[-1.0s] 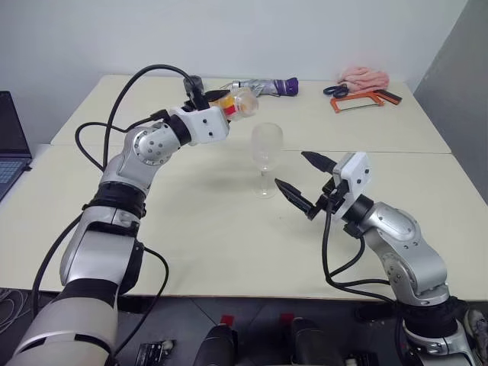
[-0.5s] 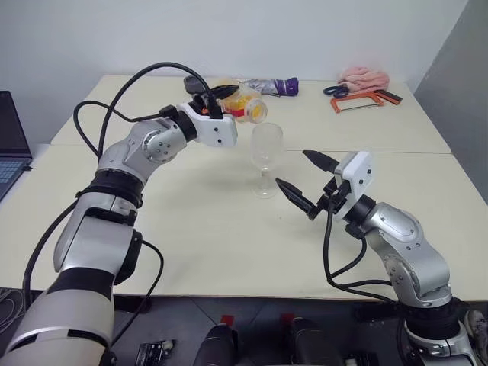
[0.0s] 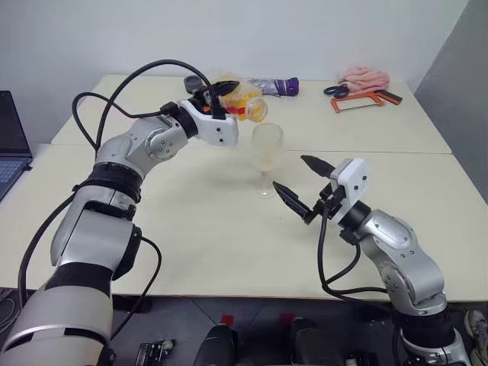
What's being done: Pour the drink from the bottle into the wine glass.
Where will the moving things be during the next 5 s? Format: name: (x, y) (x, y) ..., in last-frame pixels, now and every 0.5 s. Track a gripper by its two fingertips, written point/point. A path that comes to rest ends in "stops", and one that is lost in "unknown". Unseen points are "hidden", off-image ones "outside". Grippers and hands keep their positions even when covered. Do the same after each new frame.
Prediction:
clear plastic bottle of orange drink: (233, 95) (234, 91) (235, 89) (234, 87) (233, 84) (233, 80) (233, 81) (238, 80) (227, 89) (180, 130) (156, 164)
left gripper: (240, 82)/(233, 111) (241, 79)/(234, 108) (243, 77)/(235, 107) (243, 76)/(234, 106) (241, 73)/(232, 103) (241, 68)/(233, 99) (242, 70)/(233, 100) (246, 67)/(239, 97) (218, 78)/(237, 97) (162, 126)/(192, 130) (136, 162)/(167, 161)
right gripper: (272, 181)/(300, 156) (270, 185)/(298, 162) (266, 186)/(295, 163) (265, 182)/(296, 160) (263, 183)/(295, 161) (262, 186)/(292, 163) (262, 187)/(292, 164) (262, 187)/(292, 165) (257, 190)/(286, 162) (239, 199)/(262, 166) (228, 200)/(248, 166)

